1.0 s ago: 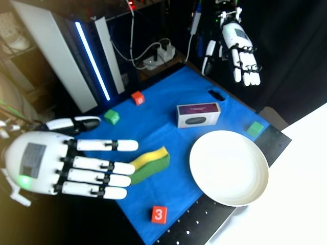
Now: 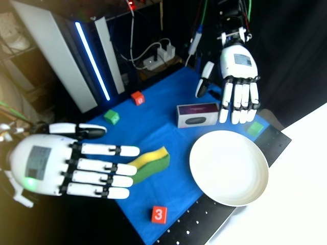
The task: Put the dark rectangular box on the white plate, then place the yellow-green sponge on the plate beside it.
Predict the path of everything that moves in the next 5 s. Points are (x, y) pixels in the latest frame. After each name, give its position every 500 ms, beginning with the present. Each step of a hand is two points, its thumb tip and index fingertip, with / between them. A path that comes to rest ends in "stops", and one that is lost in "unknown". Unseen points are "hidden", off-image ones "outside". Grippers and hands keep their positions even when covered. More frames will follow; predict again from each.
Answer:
dark purple and white rectangular box: (198, 115) (198, 115) (198, 115) (198, 114) (213, 109) (238, 117) (251, 147) (236, 167) (231, 170) stops
left robot hand: (106, 131)/(139, 151) (107, 130)/(140, 152) (108, 129)/(140, 152) (108, 130)/(140, 153) (108, 130)/(140, 155) (110, 131)/(142, 156) (114, 132)/(147, 155) (114, 135)/(147, 156) (114, 130)/(148, 155) (125, 130)/(161, 153) (135, 135)/(173, 153)
right robot hand: (198, 97)/(222, 122) (200, 102)/(220, 126) (200, 105)/(217, 129) (203, 105)/(216, 125) (215, 99)/(232, 112) (235, 103)/(261, 118) (245, 132)/(270, 151) (233, 135)/(279, 164) (215, 102)/(272, 118) (203, 79)/(255, 83) (194, 64)/(240, 61)

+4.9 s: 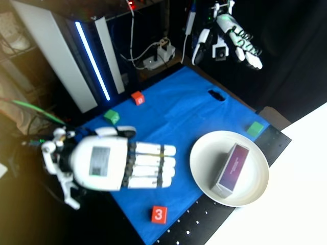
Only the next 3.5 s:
dark purple and white rectangular box: (231, 170) (231, 170) (231, 170) (231, 170) (231, 170) (241, 173) stops
yellow-green sponge: (148, 165) (143, 161) (154, 142) (187, 133) hidden (217, 158) stops
left robot hand: (135, 131)/(175, 151) (134, 148)/(165, 161) (147, 134)/(179, 141) (182, 124)/(215, 129) (208, 124)/(250, 133) (211, 115)/(265, 118) (186, 115)/(250, 124) (148, 113)/(190, 123)
right robot hand: (194, 64)/(242, 60) (192, 65)/(236, 62) (190, 66)/(234, 64) (186, 62)/(232, 63) (184, 62)/(229, 64) (185, 64)/(229, 65) (185, 61)/(231, 61) (182, 56)/(237, 57)

